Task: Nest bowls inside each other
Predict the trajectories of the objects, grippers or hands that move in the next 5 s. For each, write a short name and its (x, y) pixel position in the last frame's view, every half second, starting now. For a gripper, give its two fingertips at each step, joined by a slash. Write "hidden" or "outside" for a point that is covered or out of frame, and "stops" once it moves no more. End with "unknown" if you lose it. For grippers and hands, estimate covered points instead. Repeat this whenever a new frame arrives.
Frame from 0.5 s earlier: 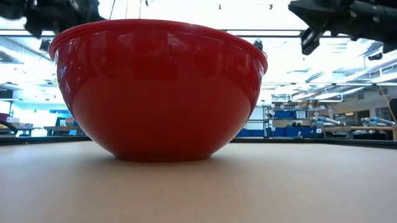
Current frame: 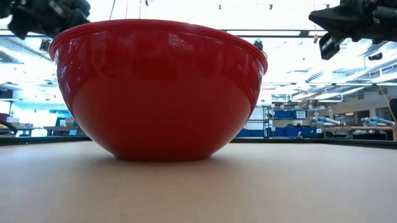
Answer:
robot's left gripper: (112, 29)/(112, 29) (103, 44)/(103, 44) (108, 43)/(108, 43) (102, 38)/(102, 38) (104, 36)/(104, 36) (101, 39)/(101, 39) (101, 42)/(101, 42) (100, 48)/(100, 48) stops
robot's right gripper: (308, 16)/(308, 16) (316, 19)/(315, 19) (316, 20)/(316, 20) (319, 31)/(319, 31) (330, 25)/(329, 25) (323, 41)/(322, 42) (319, 47)/(319, 47) (317, 57)/(316, 58) stops

